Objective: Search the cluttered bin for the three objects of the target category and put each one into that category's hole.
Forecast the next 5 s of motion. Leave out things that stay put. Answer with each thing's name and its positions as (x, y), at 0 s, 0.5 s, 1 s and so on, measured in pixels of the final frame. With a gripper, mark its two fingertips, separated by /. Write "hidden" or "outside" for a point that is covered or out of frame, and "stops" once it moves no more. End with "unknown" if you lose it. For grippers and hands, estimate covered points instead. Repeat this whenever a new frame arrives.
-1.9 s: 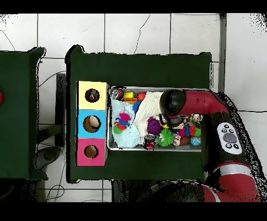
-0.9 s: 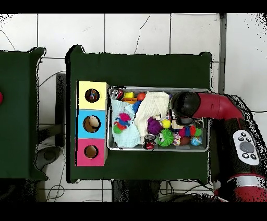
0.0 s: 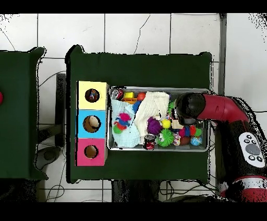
gripper: (177, 116)/(185, 115) (175, 114)/(183, 113) (170, 117)/(178, 116) (168, 118)/(176, 117) (165, 119)/(172, 117) (165, 119)/(172, 117) (168, 118)/(169, 117) (167, 117)/(167, 117) (167, 118)/(167, 118) (174, 119)/(174, 119) (173, 114)/(173, 114)

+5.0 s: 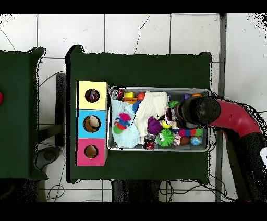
colorful candy packet: (167, 116) (158, 103) (152, 100) (146, 102) hidden hidden hidden hidden hidden hidden hidden
gripper: (173, 114)/(173, 114) (165, 109)/(165, 109) (158, 108)/(158, 108) (152, 111)/(152, 111) (127, 110)/(127, 110) (107, 113)/(107, 113) (101, 109)/(101, 109) (104, 100)/(104, 100) (103, 96)/(103, 96) (95, 94)/(95, 94) (82, 92)/(82, 92)

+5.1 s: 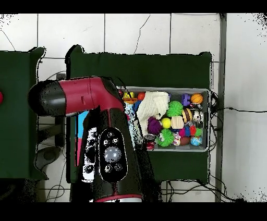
gripper: (81, 92)/(81, 92) (82, 93)/(82, 93) (91, 95)/(91, 95) (91, 98)/(91, 98) (86, 102)/(86, 102) (81, 105)/(81, 105) (78, 105)/(78, 105) (79, 106)/(79, 106) (85, 105)/(85, 105) (90, 105)/(90, 105) (95, 103)/(95, 103)

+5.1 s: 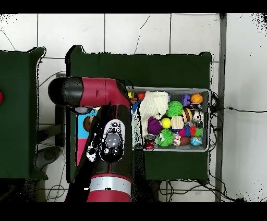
gripper: (96, 101)/(96, 101) (97, 93)/(97, 93) (95, 89)/(95, 89) (94, 88)/(94, 88) (83, 95)/(83, 95) (73, 95)/(73, 95) (73, 96)/(73, 96) (78, 99)/(78, 99) (82, 101)/(82, 101) (83, 101)/(83, 101) (89, 96)/(89, 96)

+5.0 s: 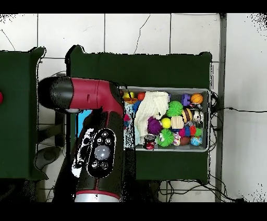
colorful candy packet: hidden hidden hidden hidden hidden (93, 77) (94, 77) (95, 78) (96, 77) (99, 76) (101, 77)
gripper: (89, 96)/(89, 96) (95, 97)/(95, 97) (96, 98)/(96, 98) (100, 94)/(100, 94) (104, 82)/(104, 82) (102, 81)/(102, 81) (102, 82)/(102, 82) (103, 83)/(103, 83) (103, 87)/(103, 87) (104, 89)/(104, 89) (100, 91)/(100, 91)

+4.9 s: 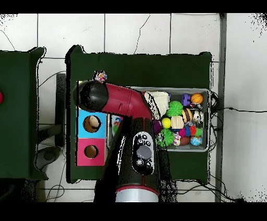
gripper: (101, 91)/(101, 91) (97, 94)/(97, 94) (95, 96)/(95, 96) (94, 99)/(94, 99) (93, 100)/(93, 100) (91, 105)/(91, 105) (90, 110)/(90, 110) (91, 111)/(91, 111) (93, 113)/(93, 113) (92, 116)/(92, 116) (90, 114)/(90, 114)

